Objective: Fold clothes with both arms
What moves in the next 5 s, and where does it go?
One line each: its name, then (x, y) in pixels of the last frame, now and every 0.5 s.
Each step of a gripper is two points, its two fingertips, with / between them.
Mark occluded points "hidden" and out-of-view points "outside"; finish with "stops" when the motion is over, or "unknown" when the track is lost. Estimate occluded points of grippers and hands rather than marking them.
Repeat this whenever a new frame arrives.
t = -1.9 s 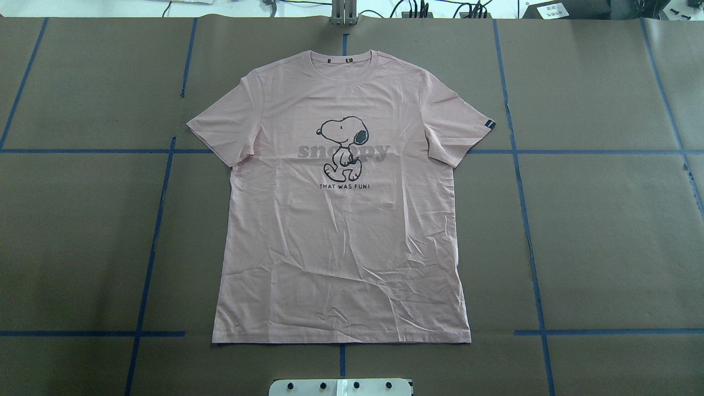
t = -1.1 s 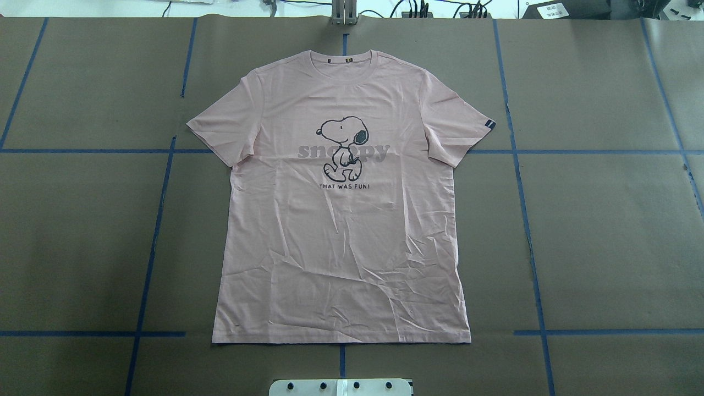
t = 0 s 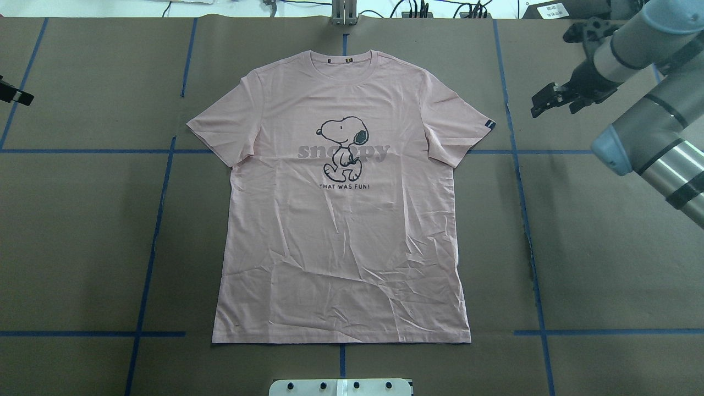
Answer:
robot's left gripper: (3, 82)/(31, 101) (22, 86)/(51, 101) stops
robot's right gripper: (534, 114)/(570, 110) (489, 122)/(524, 119) (478, 119)/(513, 115) (476, 125)/(510, 121) (476, 131)/(502, 128) (480, 129)/(495, 127) (478, 123)/(484, 122) (465, 114)/(466, 114) (415, 107)/(416, 107) (395, 108)/(395, 108) (390, 108)/(390, 108)

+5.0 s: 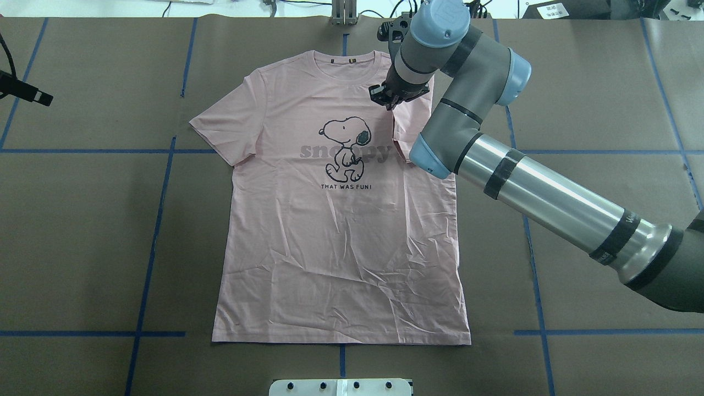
robot's left gripper: (22, 88)/(51, 102) (22, 88)/(51, 102) (33, 85)/(63, 97) (109, 94)/(145, 99) (164, 117)/(201, 116) (174, 120)/(209, 119) (180, 124)/(213, 124) (186, 124)/(212, 125) (201, 123)/(202, 123) (226, 113)/(227, 113) (294, 120)/(294, 120)
robot's right gripper: (389, 108)/(390, 108) (384, 104)/(387, 103) (368, 105)/(397, 104) (406, 117)/(447, 119) (462, 123)/(504, 122) (467, 124)/(510, 122) (467, 124)/(509, 122) (467, 124)/(509, 122) (468, 124)/(510, 122) (469, 125)/(512, 123) (475, 129)/(517, 127)

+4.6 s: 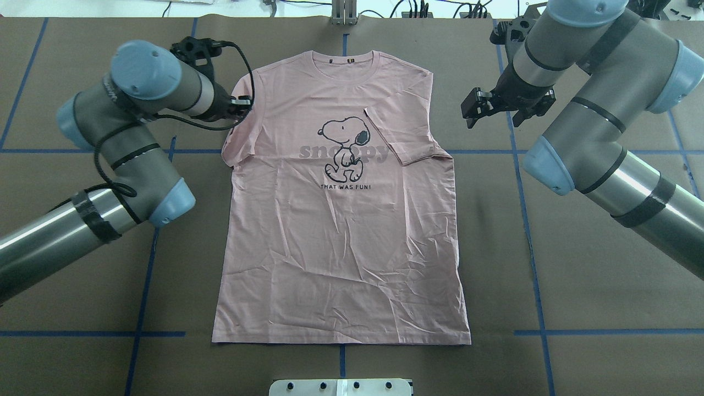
robot's left gripper: (239, 116)/(240, 116) (300, 119)/(301, 118) (305, 113)/(306, 113) (306, 109)/(310, 108) (298, 110)/(326, 99) (262, 130)/(298, 118) (211, 171)/(251, 165) (173, 189)/(215, 184) stops
robot's right gripper: (470, 125)/(512, 124) (475, 129)/(517, 127) (476, 131)/(517, 130) (474, 134)/(516, 132) (474, 134)/(515, 132) (460, 148)/(503, 149) (440, 224)/(485, 230) (431, 297)/(475, 306) (444, 312)/(488, 320) (443, 321)/(487, 329) (442, 327)/(483, 334)

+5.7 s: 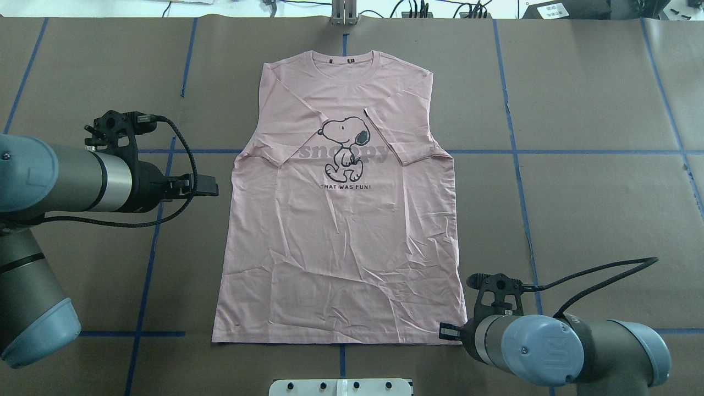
robot's left gripper: (175, 195)/(217, 190) (176, 195)/(218, 190) (178, 194)/(220, 190) (178, 194)/(220, 190) (178, 194)/(220, 190) (178, 194)/(220, 190) (178, 194)/(220, 190) (180, 196)/(221, 191) (201, 256)/(242, 245) (209, 342)/(251, 322) (206, 359)/(249, 337)
robot's right gripper: (460, 333)/(460, 333) (449, 331)/(476, 335) (445, 330)/(488, 337) (447, 332)/(490, 339) (446, 333)/(486, 339) (454, 334)/(474, 337) (459, 335)/(467, 337) (461, 336)/(463, 336) (457, 330)/(459, 330) (455, 324)/(457, 324) (453, 323)/(455, 324)

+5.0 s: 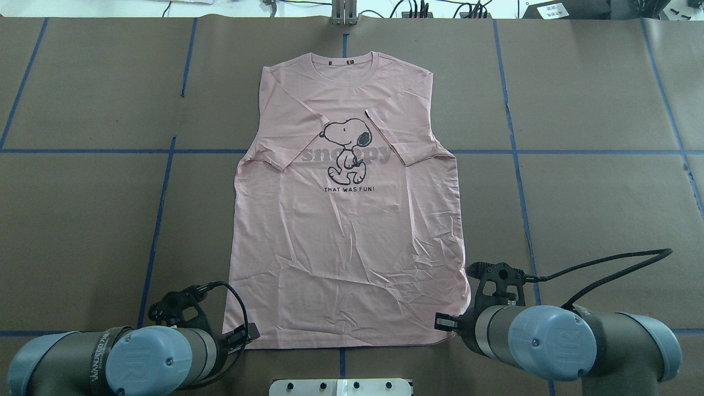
pink Snoopy T-shirt: (348, 208) (348, 208) (348, 208) (348, 208) (348, 208) (348, 208) (348, 227) (350, 255) (350, 263) (349, 237) (348, 212)
robot's left gripper: (206, 359)/(249, 337) (205, 351)/(246, 330) (207, 350)/(246, 329) (212, 348)/(245, 329) (230, 339)/(232, 338) (235, 338)/(236, 337) (230, 350)/(231, 350) outside (222, 386)/(223, 385) (228, 305)/(229, 304) (223, 238)/(224, 237)
robot's right gripper: (453, 323)/(455, 324) (453, 324)/(455, 324) (453, 324)/(455, 324) (454, 322)/(456, 322) (454, 321)/(456, 321) (455, 320)/(456, 320) (456, 336)/(458, 337) (483, 386)/(485, 386) (479, 361)/(481, 362) (433, 266)/(435, 266) (450, 189)/(452, 189)

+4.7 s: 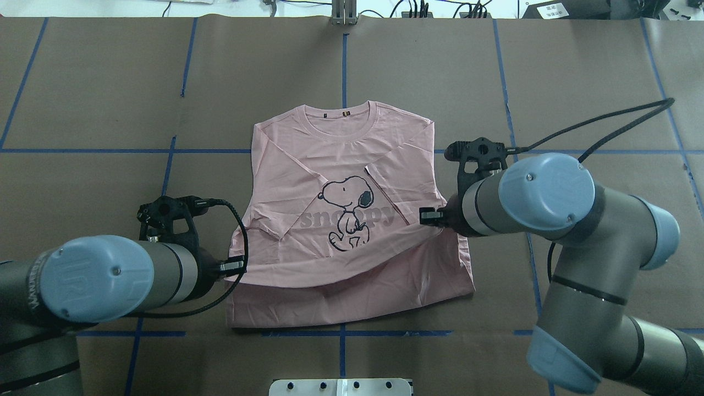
pink Snoopy T-shirt: (349, 220) (348, 204) (346, 193) (349, 183) stops
robot's left gripper: (226, 269)/(227, 269) (218, 212)/(219, 212) (224, 164)/(225, 164) (225, 151)/(226, 151) (228, 149)/(228, 148) (232, 145)/(233, 145) (234, 143)/(240, 141) (219, 132)/(254, 124) (212, 128)/(251, 119) stops
robot's right gripper: (439, 221)/(441, 221) (452, 170)/(454, 170) (440, 140)/(441, 140) (444, 114)/(445, 115) (440, 106)/(442, 107) (435, 109)/(436, 109) (425, 110)/(441, 111) (419, 117)/(456, 121) (446, 163)/(485, 165) (435, 203)/(473, 202) (439, 210)/(478, 208)

